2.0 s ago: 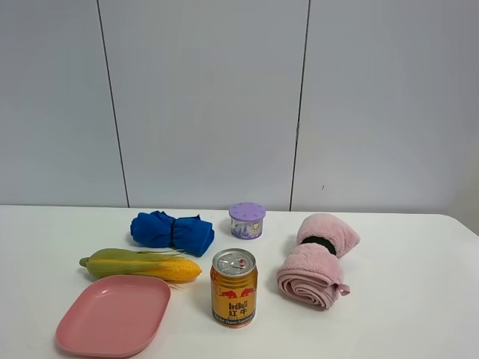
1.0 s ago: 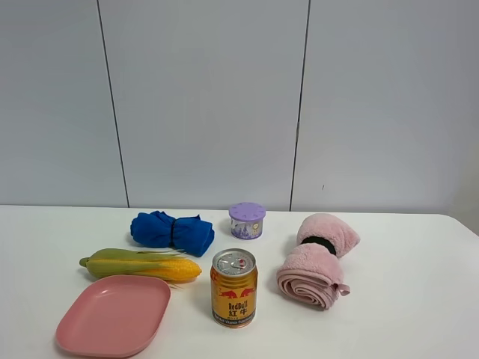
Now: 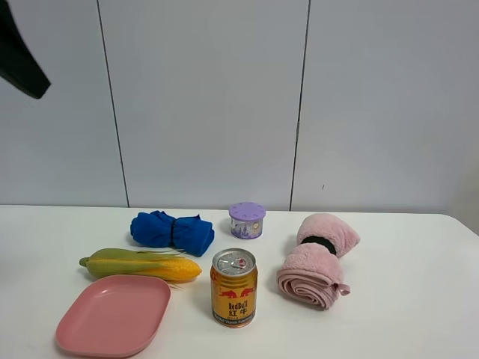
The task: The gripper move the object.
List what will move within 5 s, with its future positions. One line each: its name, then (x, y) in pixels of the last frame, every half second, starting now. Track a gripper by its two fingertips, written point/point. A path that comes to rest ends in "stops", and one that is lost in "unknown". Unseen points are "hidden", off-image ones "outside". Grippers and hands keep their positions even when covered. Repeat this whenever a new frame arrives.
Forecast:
gold Red Bull can: (234, 288) (234, 288) (234, 288) (234, 288) (234, 288) (234, 288) (207, 245) (159, 169) (85, 162) (90, 185) (95, 218)
black robot gripper: (0, 90)/(42, 93) (132, 136)/(186, 143) (194, 203)/(243, 218) (218, 247)/(263, 265) (221, 273)/(267, 292) (221, 284)/(263, 301) (193, 238)/(235, 250) (143, 159)/(190, 166) (71, 154)/(114, 159) (77, 176)/(114, 182) (81, 210)/(118, 214)

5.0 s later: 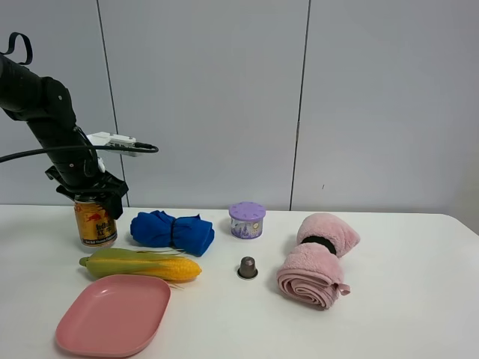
black robot gripper: (81, 212)/(118, 216) (83, 220)/(121, 224) (85, 195)/(132, 199) (93, 140)/(140, 142) (14, 79)/(31, 78) outside outside outside outside outside outside

